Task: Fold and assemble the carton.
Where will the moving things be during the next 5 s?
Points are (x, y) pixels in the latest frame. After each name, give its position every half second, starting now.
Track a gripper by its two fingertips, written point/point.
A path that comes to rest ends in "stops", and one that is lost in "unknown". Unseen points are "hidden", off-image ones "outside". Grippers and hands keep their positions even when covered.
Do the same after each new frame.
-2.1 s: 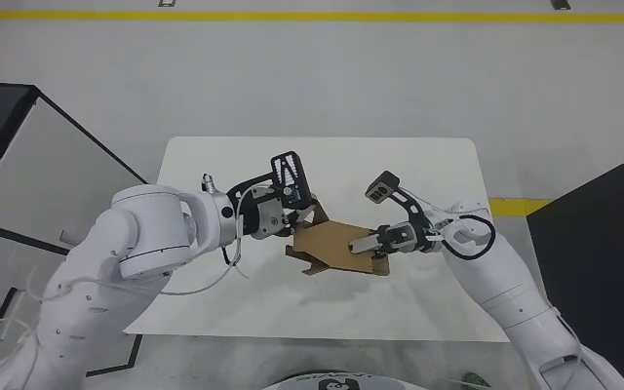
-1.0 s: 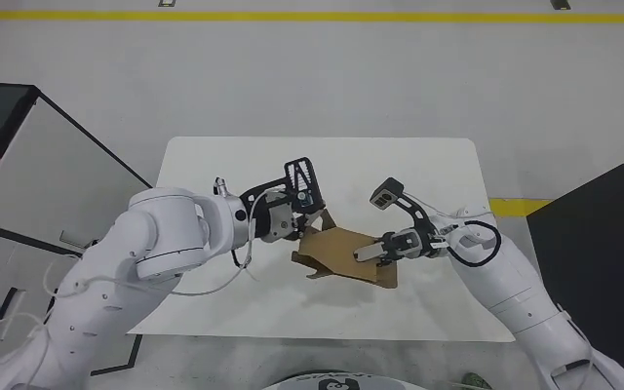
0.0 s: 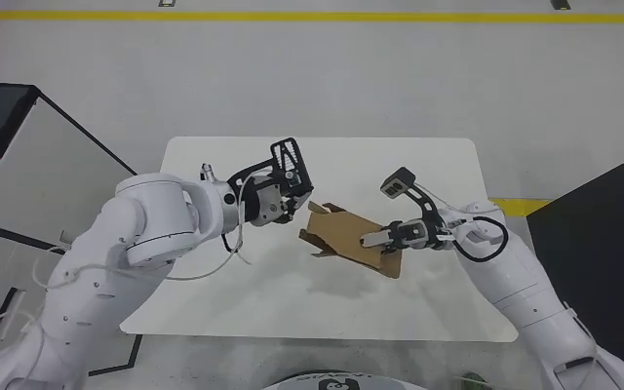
brown cardboard carton: (353, 241) (359, 234) (363, 227) (363, 225) (362, 221) (361, 219) (360, 220) (363, 221) (367, 220) stops
robot's left gripper: (311, 191)/(311, 192) (302, 197)/(302, 198) (302, 189)/(310, 210) (298, 185)/(310, 216) (290, 180)/(304, 215) (271, 164)/(297, 233) (271, 164)/(297, 233) (271, 164)/(297, 233) (272, 164)/(299, 233) (270, 161)/(298, 232) (278, 162)/(304, 238)
robot's right gripper: (358, 245)/(358, 245) (370, 240)/(369, 240) (372, 233)/(371, 233) (370, 230)/(370, 230) (376, 221)/(375, 222) (367, 222)/(367, 223) (364, 225)/(363, 225) (363, 229)/(363, 229) (371, 228)/(371, 228) stops

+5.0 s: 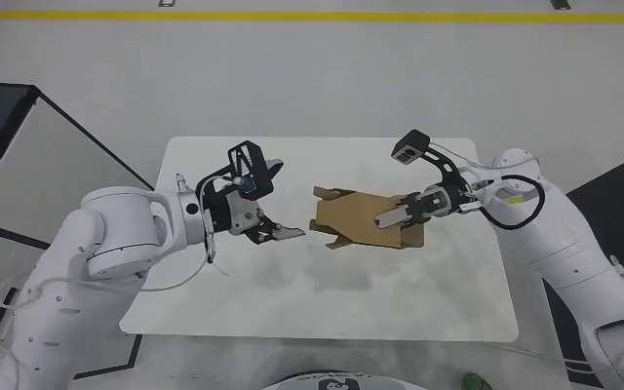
brown cardboard carton: (369, 218) (371, 214) (369, 213) (364, 214) (360, 217) (358, 220) (359, 217) (362, 209) stops
robot's left gripper: (278, 162)/(304, 238) (291, 171)/(310, 231) (307, 202)/(308, 203) (314, 203)/(314, 204) (316, 205)/(316, 205) (333, 216)/(333, 217) (337, 210)/(337, 211) (311, 197)/(311, 198) (307, 200)/(307, 201) (333, 215)/(333, 216) (337, 215)/(337, 215)
robot's right gripper: (374, 226)/(374, 226) (377, 221)/(377, 221) (378, 220)/(378, 220) (367, 220)/(366, 220) (356, 221)/(356, 221) (351, 223)/(351, 223) (353, 223)/(353, 223) (369, 211)/(369, 211) (375, 213)/(374, 213) (372, 210)/(371, 211) (365, 210)/(364, 210)

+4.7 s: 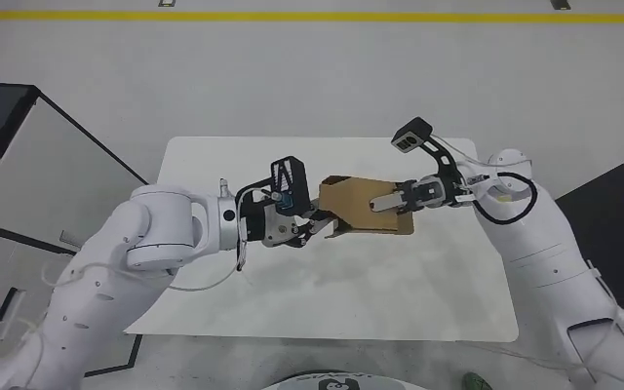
brown cardboard carton: (365, 206) (364, 207) (367, 205) (367, 205) (366, 207) (364, 208) (368, 202) (374, 193) (372, 198) (368, 205) (365, 206)
robot's left gripper: (337, 216)/(337, 217) (337, 215)/(337, 215) (327, 204)/(327, 205) (330, 214)/(330, 215) (339, 221)/(339, 222) (336, 213)/(336, 214) (328, 210)/(328, 211) (323, 209)/(323, 210) (341, 212)/(341, 213) (344, 218)/(344, 219) (342, 218)/(343, 218)
robot's right gripper: (368, 209)/(368, 209) (363, 211)/(363, 211) (369, 207)/(368, 207) (367, 211)/(366, 211) (360, 216)/(359, 216) (365, 212)/(365, 212) (376, 207)/(376, 207) (380, 184)/(380, 184) (374, 198)/(373, 198) (370, 204)/(369, 204) (370, 205)/(370, 206)

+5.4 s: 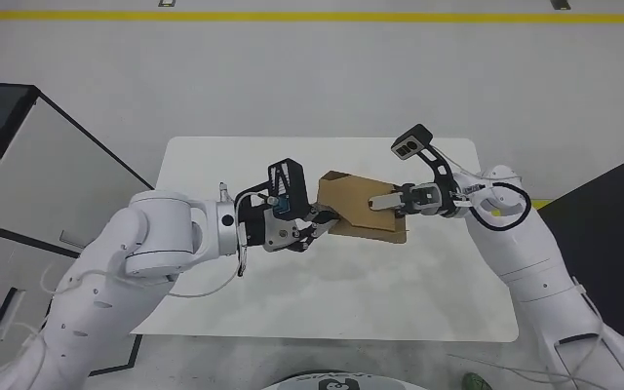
brown cardboard carton: (363, 207) (364, 207) (365, 208) (367, 208) (373, 206) (365, 215) (359, 224) stops
robot's left gripper: (340, 219)/(340, 219) (339, 217)/(339, 217) (339, 216)/(339, 217) (318, 201)/(319, 201) (306, 189)/(306, 190) (306, 181)/(306, 182) (317, 186)/(318, 186) (326, 193)/(326, 194) (332, 198)/(332, 198) (330, 193)/(330, 194) (328, 194)/(328, 195)
robot's right gripper: (366, 208)/(365, 209) (366, 209)/(365, 209) (365, 211)/(364, 212) (370, 207)/(370, 207) (382, 196)/(381, 196) (370, 204)/(369, 205) (362, 215)/(362, 216) (364, 210)/(363, 211) (366, 207)/(366, 208) (364, 205)/(363, 206) (361, 205)/(361, 206)

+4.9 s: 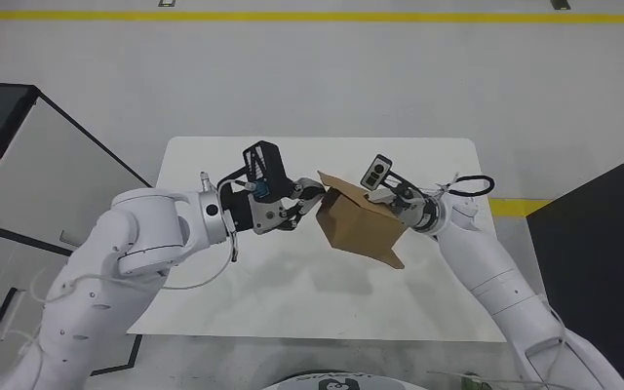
brown cardboard carton: (360, 220) (358, 224) (358, 223) (359, 222) (358, 221) (359, 222) (362, 227) (364, 230) stops
robot's left gripper: (327, 192)/(327, 193) (337, 205)/(337, 206) (325, 191)/(325, 191) (322, 187)/(322, 188) (323, 184)/(323, 185) (330, 192)/(330, 193) (342, 203)/(342, 204) (348, 203)/(348, 204) (343, 200)/(343, 201) (332, 197)/(332, 197) (350, 212)/(350, 213)
robot's right gripper: (363, 205)/(362, 205) (358, 208)/(358, 209) (360, 207)/(360, 208) (363, 205)/(362, 206) (366, 203)/(365, 204) (360, 203)/(360, 204) (360, 208)/(360, 208) (364, 211)/(363, 212) (369, 214)/(368, 215) stops

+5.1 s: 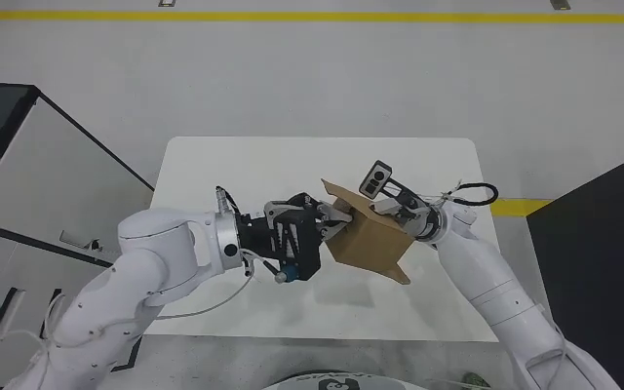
brown cardboard carton: (368, 232) (366, 231) (366, 229) (367, 227) (366, 228) (365, 231) (372, 230) (373, 228) (370, 226) (367, 222) (364, 219)
robot's left gripper: (353, 214)/(353, 215) (345, 203)/(346, 204) (353, 211)/(353, 212) (338, 195)/(338, 196) (304, 166)/(304, 166) (334, 186)/(334, 187) (334, 198)/(334, 198) (343, 209)/(343, 210) stops

